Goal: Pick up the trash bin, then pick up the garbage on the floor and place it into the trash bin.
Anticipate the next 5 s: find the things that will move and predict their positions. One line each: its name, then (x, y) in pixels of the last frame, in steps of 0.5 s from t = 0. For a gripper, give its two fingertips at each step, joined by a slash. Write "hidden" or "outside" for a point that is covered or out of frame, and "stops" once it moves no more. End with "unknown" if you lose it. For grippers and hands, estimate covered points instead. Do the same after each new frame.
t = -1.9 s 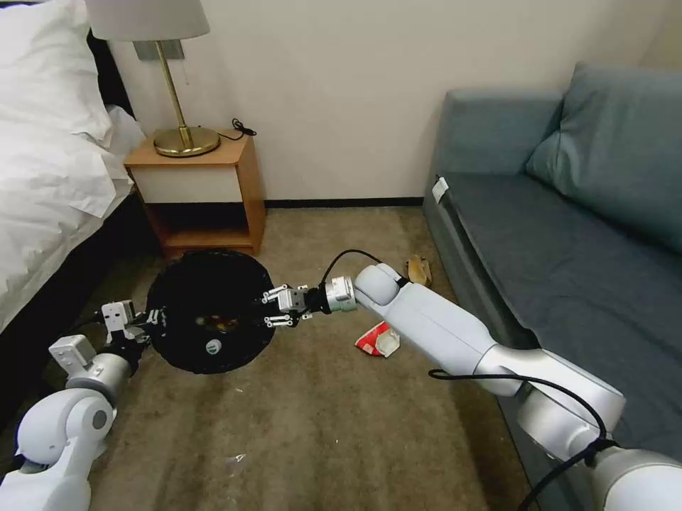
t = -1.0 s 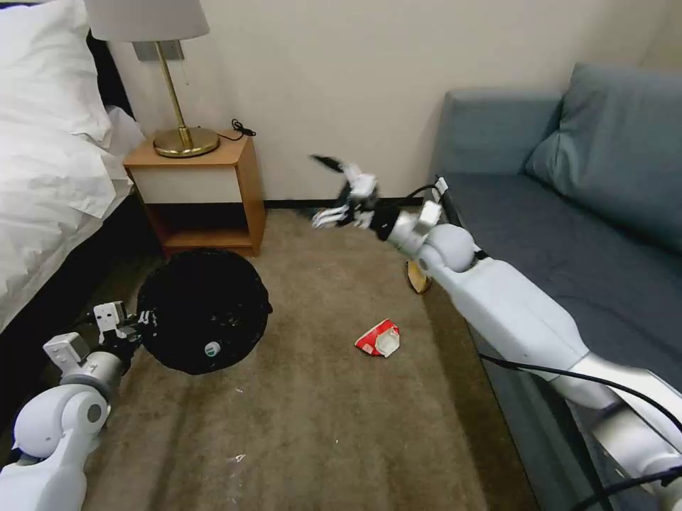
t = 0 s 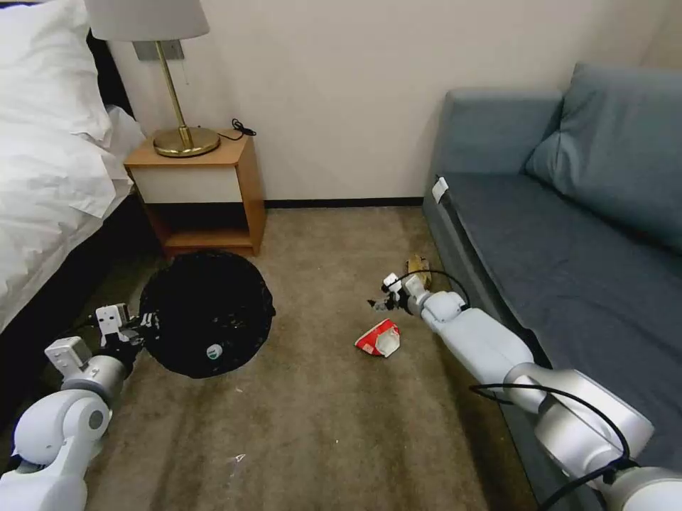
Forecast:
crushed red and white paper cup: (378, 339) (378, 339) (378, 339) (377, 340) (378, 337) (379, 335) (384, 331) (387, 312) (406, 243) (411, 179) (307, 238)
robot's right gripper: (392, 280)/(369, 300) (396, 321)/(370, 335) (398, 331)/(370, 340) (389, 325)/(362, 334) (390, 330)/(363, 341) (397, 347)/(371, 356) (393, 348)/(382, 352) (386, 336)/(386, 336) (400, 270)/(399, 270) (420, 199)/(420, 199) (331, 272)/(331, 272)

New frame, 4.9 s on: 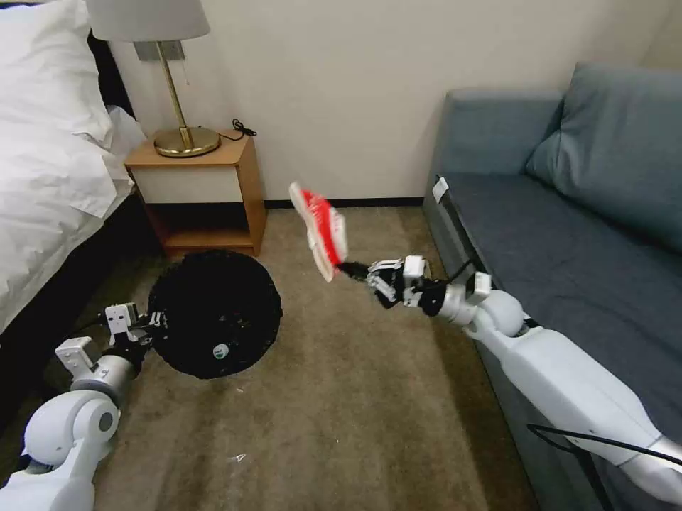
crushed red and white paper cup: (321, 230) (253, 269) (214, 309) (214, 295) (212, 307) (210, 318) (222, 321) (236, 322) (246, 323) stops
robot's left gripper: (167, 302)/(168, 302) (171, 301)/(171, 300) (172, 301)/(173, 301) (176, 303)/(177, 303) (175, 302)/(175, 302) (180, 302)/(181, 302) (182, 303)/(183, 303) (169, 306)/(170, 306) (162, 304)/(163, 304) (166, 305)/(167, 304) (168, 303)/(169, 303)
robot's right gripper: (344, 263)/(344, 263) (285, 296)/(285, 297) (249, 327)/(249, 327) (246, 313)/(246, 313) (254, 329)/(254, 329) (248, 320)/(248, 323) (249, 299)/(246, 327) (274, 165)/(253, 218) (481, 147)/(430, 157) (521, 205)/(469, 215) (505, 228)/(456, 238)

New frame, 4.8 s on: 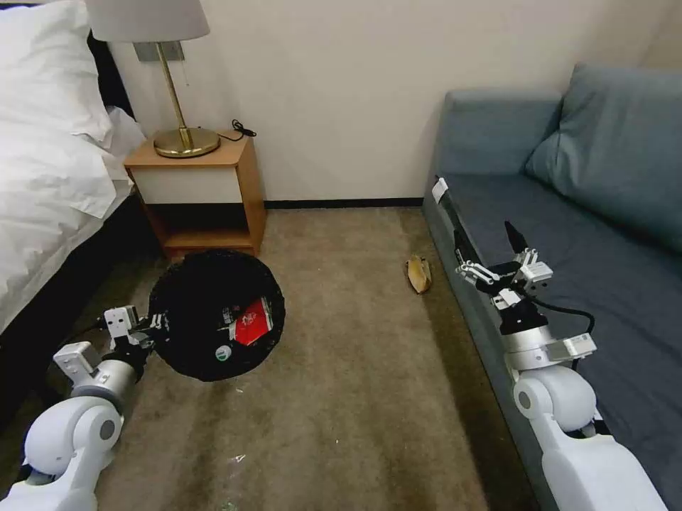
trash bin with black liner: (217, 315) (216, 312) (214, 310) (211, 309) (212, 309) (213, 310) (217, 308) (222, 306) (226, 309) (235, 318) (233, 323)
crushed red and white paper cup: (252, 323) (250, 319) (249, 316) (247, 314) (248, 315) (248, 316) (252, 314) (256, 312) (260, 315) (266, 324) (263, 329)
crumpled brown paper: (419, 274) (421, 282) (423, 291) (427, 306) (433, 326) (439, 345) (440, 350) (442, 356) stops
robot's left gripper: (168, 304)/(169, 304) (165, 300)/(166, 300) (165, 298)/(166, 298) (162, 297)/(163, 297) (164, 299)/(165, 298) (164, 299)/(165, 299) (164, 298)/(165, 298) (175, 293)/(176, 293) (177, 298)/(178, 297) (188, 305)/(188, 305) (186, 309)/(187, 309)
robot's right gripper: (508, 223)/(458, 233) (496, 235)/(448, 245) (495, 230)/(447, 241) (492, 231)/(445, 242) (484, 235)/(439, 247) (481, 236)/(437, 248) (495, 230)/(450, 241) (475, 297)/(437, 294) (478, 306)/(442, 306) (483, 334)/(447, 335) (458, 338)/(425, 338)

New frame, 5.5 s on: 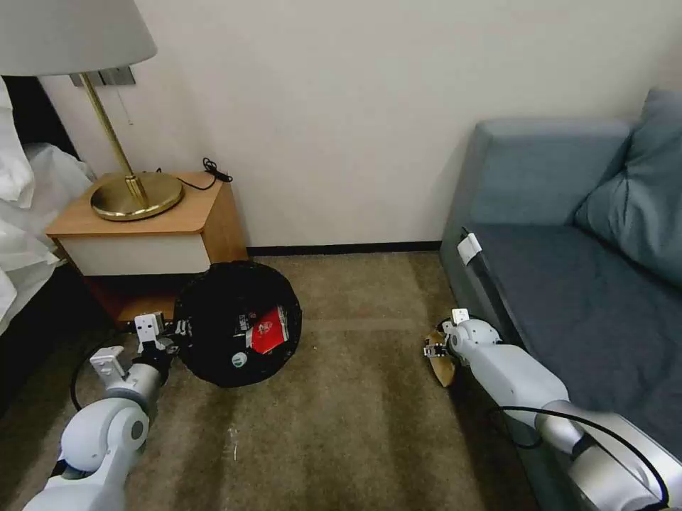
trash bin with black liner: (238, 325) (238, 327) (237, 329) (237, 327) (238, 326) (239, 325) (240, 324) (244, 326) (246, 329) stops
crushed red and white paper cup: (267, 331) (267, 334) (266, 335) (266, 333) (267, 332) (267, 331) (269, 330) (273, 333) (275, 337) stops
crumpled brown paper: (442, 357) (442, 357) (441, 356) (438, 356) (449, 296) (465, 222) (381, 216) (263, 259) (226, 302) (223, 312) (232, 318)
robot's right gripper: (460, 351)/(427, 352) (459, 357)/(427, 357) (452, 355)/(427, 356) (439, 355)/(427, 356) (436, 348)/(436, 348) (465, 236)/(465, 236) (376, 212)/(376, 212) (254, 262)/(254, 262) (225, 312)/(225, 313) (227, 320)/(226, 323) (236, 307)/(230, 335)

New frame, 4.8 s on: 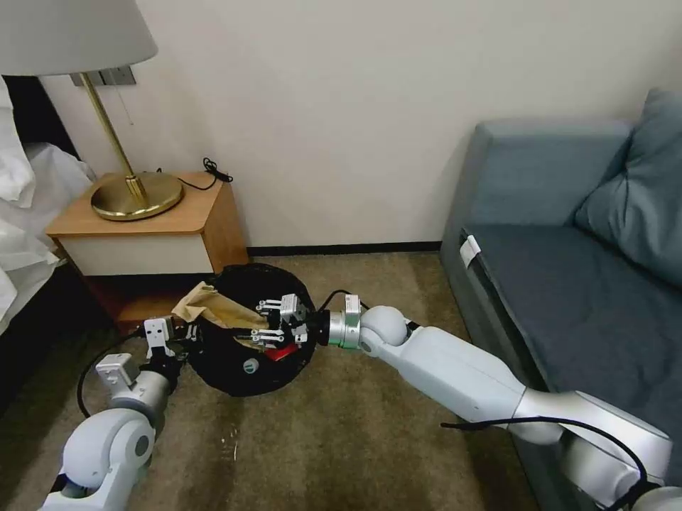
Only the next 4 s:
trash bin with black liner: (250, 331) (250, 330) (248, 344) (243, 360) (235, 372) stops
crushed red and white paper cup: (279, 339) (280, 337) (281, 355) (277, 369) (269, 376) (266, 373) (269, 367) stops
crumpled brown paper: (223, 313) (246, 325) (251, 353) (249, 377) (241, 389) (240, 387) (244, 379) stops
robot's left gripper: (203, 313)/(204, 313) (203, 313)/(204, 313) (196, 322)/(197, 322) (203, 369)/(203, 369) (192, 375)/(192, 375) (184, 380)/(193, 375) (161, 376)/(194, 358) (128, 294)/(183, 294) (132, 265)/(191, 266)
robot's right gripper: (230, 313)/(226, 332) (246, 290)/(236, 333) (322, 174)/(298, 217) (443, 142)/(404, 157) (443, 173)/(406, 190) (443, 185)/(407, 205) (440, 191)/(404, 212) (478, 193)/(437, 202) (490, 240)/(446, 246)

